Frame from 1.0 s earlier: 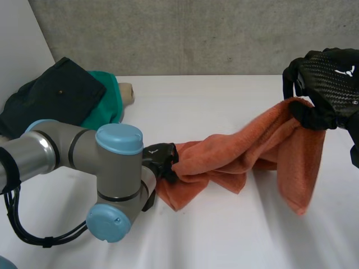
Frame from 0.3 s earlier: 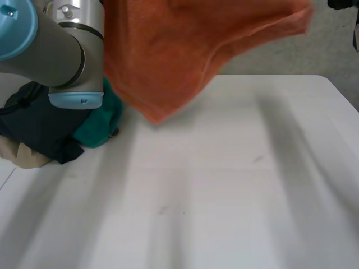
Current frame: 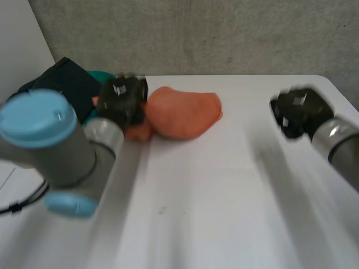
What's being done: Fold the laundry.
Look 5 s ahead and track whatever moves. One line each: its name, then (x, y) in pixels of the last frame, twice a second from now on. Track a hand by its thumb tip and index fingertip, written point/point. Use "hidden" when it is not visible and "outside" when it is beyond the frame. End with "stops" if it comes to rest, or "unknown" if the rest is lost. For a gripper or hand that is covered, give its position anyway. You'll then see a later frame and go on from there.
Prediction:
orange towel: (168, 113) (174, 143) (177, 140) (225, 178) (236, 189) (235, 189) (232, 188) (230, 188) (216, 132) (193, 88) (192, 124)
left robot hand: (140, 113)/(145, 103) (148, 157)/(154, 144) (144, 146)/(148, 134) (154, 147)/(158, 138) (150, 151)/(155, 142) (148, 152)/(153, 143) (147, 153)/(151, 144) (145, 154)/(149, 145) (142, 84)/(146, 72) (144, 95)/(149, 82) (123, 158)/(136, 117)
right robot hand: (284, 127)/(277, 116) (232, 130)/(200, 91) (225, 118)/(214, 108) (272, 183)/(255, 158) (263, 171)/(236, 136) (252, 174)/(226, 146) (266, 173)/(241, 140) (280, 172)/(256, 133) (270, 89)/(260, 73) (273, 86)/(267, 74) (279, 131)/(273, 119)

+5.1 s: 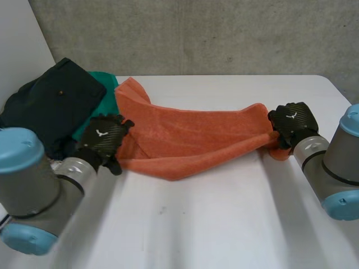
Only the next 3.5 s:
orange towel: (194, 134) (188, 137) (188, 137) (193, 137) (195, 139) (196, 140) (200, 138) (212, 143)
left robot hand: (118, 172)/(132, 124) (90, 161)/(107, 129) (103, 143)/(113, 124) (98, 135)/(109, 116) (99, 159)/(114, 126) (103, 150)/(116, 122) (107, 130)/(114, 116) (83, 111)/(89, 99)
right robot hand: (280, 141)/(274, 129) (279, 144)/(273, 133) (279, 147)/(273, 137) (292, 137)/(286, 128) (289, 144)/(282, 134) (286, 151)/(279, 142) (289, 144)/(283, 135) (326, 131)/(316, 121)

